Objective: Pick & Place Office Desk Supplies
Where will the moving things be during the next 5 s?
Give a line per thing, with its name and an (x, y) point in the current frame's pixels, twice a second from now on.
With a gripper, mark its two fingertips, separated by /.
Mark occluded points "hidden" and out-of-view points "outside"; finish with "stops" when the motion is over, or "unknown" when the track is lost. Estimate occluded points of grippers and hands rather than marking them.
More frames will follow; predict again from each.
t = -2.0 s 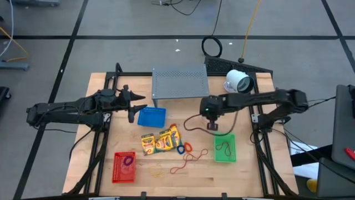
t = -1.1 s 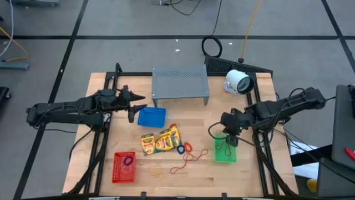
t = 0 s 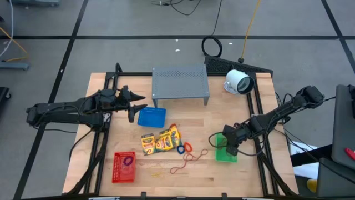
robot's right gripper: (225, 147)/(227, 143) (217, 145)/(217, 140) (207, 141)/(205, 135) (200, 130)/(199, 125) (198, 136)/(198, 131) (199, 151)/(198, 146) (200, 158)/(199, 153) (202, 161)/(199, 157) (200, 158)/(197, 154) stops

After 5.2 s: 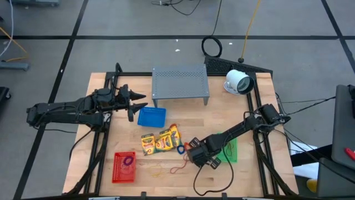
red rubber band: hidden hidden (197, 152) (204, 150) (215, 147) (224, 145) (222, 145) (221, 146) hidden hidden (223, 147)
robot's right gripper: (200, 157)/(199, 156) (197, 153)/(197, 153) (194, 151)/(194, 151) (211, 140)/(211, 140) (223, 135)/(223, 135) (233, 143)/(233, 143) (231, 144)/(231, 141) (222, 148)/(222, 144) (207, 152)/(205, 147) (195, 149)/(193, 145) (185, 153)/(183, 150)

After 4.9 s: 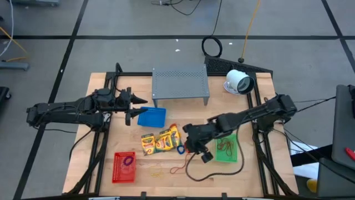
robot's right gripper: (187, 153)/(185, 149) (181, 160)/(179, 157) (185, 170)/(183, 168) (186, 168)/(184, 165) (184, 166)/(182, 163) (185, 168)/(181, 163) (186, 169)/(182, 164) (186, 168)/(183, 164) (187, 170)/(185, 167) (185, 169)/(185, 169) (180, 167)/(180, 167)

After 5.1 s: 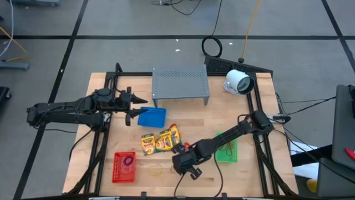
red rubber band: hidden hidden (210, 138) hidden hidden hidden hidden hidden hidden (224, 149) (224, 149)
robot's right gripper: (179, 166)/(179, 166) (189, 145)/(189, 145) (214, 133)/(214, 133) (232, 134)/(232, 134) (229, 140)/(229, 140) (224, 143)/(224, 143) (227, 144)/(227, 143) (226, 145)/(227, 142) (219, 140)/(220, 135) (190, 151)/(190, 146) (183, 144)/(183, 139)

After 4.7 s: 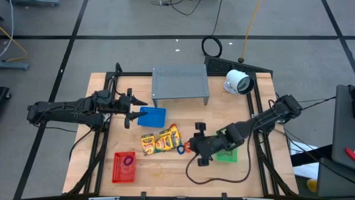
robot's right gripper: (187, 147)/(187, 142) (180, 141)/(181, 136) (175, 139)/(176, 135) (176, 138)/(178, 134) (176, 140)/(177, 137) (174, 143)/(175, 141) (173, 142)/(175, 140) (174, 137)/(176, 135) (174, 136)/(176, 135) (172, 141)/(174, 141) (171, 140)/(173, 139)

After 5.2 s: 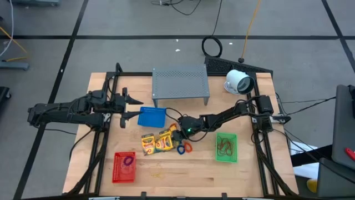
yellow crayon box: (165, 143) (164, 144) (163, 144) (166, 138) (167, 129) (164, 114) (152, 115) (136, 118) (148, 119) stops
robot's left gripper: (144, 103)/(143, 112) (144, 103)/(143, 112) (144, 103)/(143, 112) (144, 103)/(143, 112) (144, 103)/(143, 112) (144, 103)/(143, 112) (143, 102)/(143, 111) (133, 104)/(131, 113) (130, 105)/(128, 114) stops
robot's right gripper: (170, 139)/(172, 138) (171, 139)/(171, 139) (168, 140)/(168, 140) (170, 134)/(170, 134) (168, 126)/(168, 126) (165, 114)/(165, 114) (150, 117)/(150, 117) (143, 114)/(143, 114) (149, 114)/(149, 114) (151, 114)/(151, 114) (151, 112)/(151, 112)

